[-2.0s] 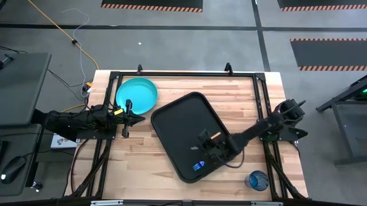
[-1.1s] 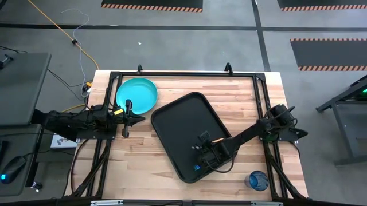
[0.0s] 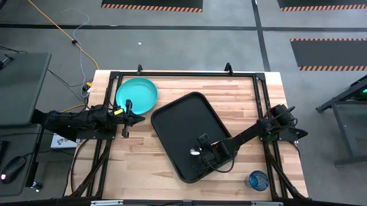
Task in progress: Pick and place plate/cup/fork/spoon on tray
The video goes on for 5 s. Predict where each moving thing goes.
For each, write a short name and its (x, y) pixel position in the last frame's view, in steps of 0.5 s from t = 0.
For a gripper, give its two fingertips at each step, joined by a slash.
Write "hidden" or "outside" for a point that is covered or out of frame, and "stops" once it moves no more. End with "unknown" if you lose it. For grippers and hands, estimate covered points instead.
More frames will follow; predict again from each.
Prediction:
robot's left gripper: (145, 119)/(145, 119) (145, 119)/(145, 119) (145, 119)/(145, 119) (145, 119)/(145, 119) (145, 119)/(145, 119) (145, 119)/(145, 119) (145, 119)/(145, 119) (145, 119)/(145, 119) (145, 118)/(145, 118) (145, 118)/(145, 118) (142, 108)/(142, 109)
robot's right gripper: (204, 152)/(202, 148) (205, 154)/(203, 150) (206, 155)/(204, 151) (207, 157)/(205, 151) (210, 159)/(207, 151) (211, 163)/(209, 154) (216, 158)/(215, 149) (213, 126)/(218, 120) (211, 112)/(216, 106) (211, 109)/(215, 104) (206, 100)/(211, 96)

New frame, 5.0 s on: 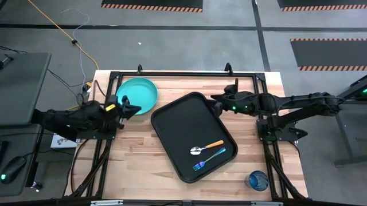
turquoise plate: (136, 96) (136, 96) (136, 96) (136, 96) (137, 96) (141, 87) (153, 86) (178, 106) (192, 121) stops
robot's left gripper: (142, 108)/(142, 109) (139, 107)/(143, 113) (141, 115)/(144, 122) (139, 110)/(142, 117) (136, 109)/(139, 114) (143, 104)/(143, 104) (151, 104)/(151, 104) (168, 124)/(168, 124) (181, 137)/(181, 137) (183, 137)/(183, 138) (183, 133)/(182, 139)
robot's right gripper: (206, 100)/(211, 96) (206, 99)/(211, 95) (206, 100)/(210, 96) (206, 101)/(210, 96) (206, 100)/(210, 96) (205, 99)/(209, 95) (206, 89)/(210, 84) (229, 72)/(233, 67) (229, 73)/(234, 68) (224, 77)/(228, 73) (224, 78)/(228, 73)

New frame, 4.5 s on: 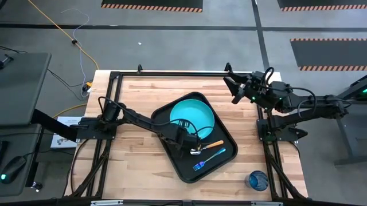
translucent blue cup: (257, 181) (257, 181) (257, 181) (257, 181) (257, 181) (257, 181) (257, 181) (257, 181) (248, 176) (224, 165) (201, 153)
robot's left gripper: (183, 137)/(183, 138) (183, 133)/(182, 139) (184, 117)/(186, 126) (164, 98)/(165, 106) (164, 99)/(165, 106) (164, 99)/(165, 106) (164, 99)/(165, 106) (164, 99)/(165, 106) (164, 98)/(165, 105) (162, 94)/(162, 102) (153, 90)/(153, 97)
robot's right gripper: (224, 77)/(228, 73) (224, 78)/(228, 73) (220, 86)/(224, 79) (221, 114)/(218, 108) (246, 153)/(247, 146) (259, 176)/(262, 168) (258, 179)/(262, 171) (257, 179)/(261, 172) (255, 178)/(255, 177) (223, 152)/(223, 152) (197, 129)/(197, 129)

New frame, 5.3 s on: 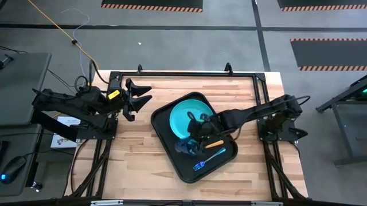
translucent blue cup: (187, 146) (192, 155) (197, 164) (192, 167) (193, 167) (194, 166) (193, 165) stops
robot's right gripper: (193, 137)/(193, 137) (193, 142)/(193, 142) (197, 153)/(197, 153) (195, 158)/(195, 158) (194, 158)/(194, 158) (197, 157)/(197, 157) (196, 160)/(196, 157) (196, 161)/(195, 154) (206, 153)/(205, 146) (214, 146)/(213, 138) (226, 153)/(227, 147)

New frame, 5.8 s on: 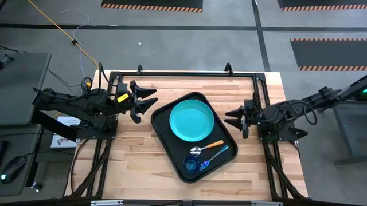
robot's left gripper: (157, 91)/(158, 98) (157, 92)/(158, 100) (158, 100)/(159, 108) (148, 107)/(148, 107) (144, 110)/(144, 110) (142, 112)/(142, 112) (144, 113)/(144, 113) stops
robot's right gripper: (225, 120)/(225, 114) (227, 114)/(228, 108) (227, 113)/(228, 108) (227, 111)/(228, 106) (227, 114)/(228, 108) (227, 114)/(228, 108) (227, 113)/(228, 108) (230, 115)/(230, 111) (240, 113)/(240, 113) (240, 117)/(240, 117) (233, 113)/(233, 113)

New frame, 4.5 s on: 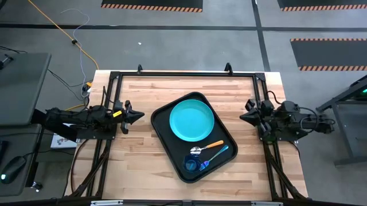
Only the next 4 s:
robot's right gripper: (240, 117)/(240, 117) (233, 113)/(233, 113) (230, 115)/(230, 115) stops

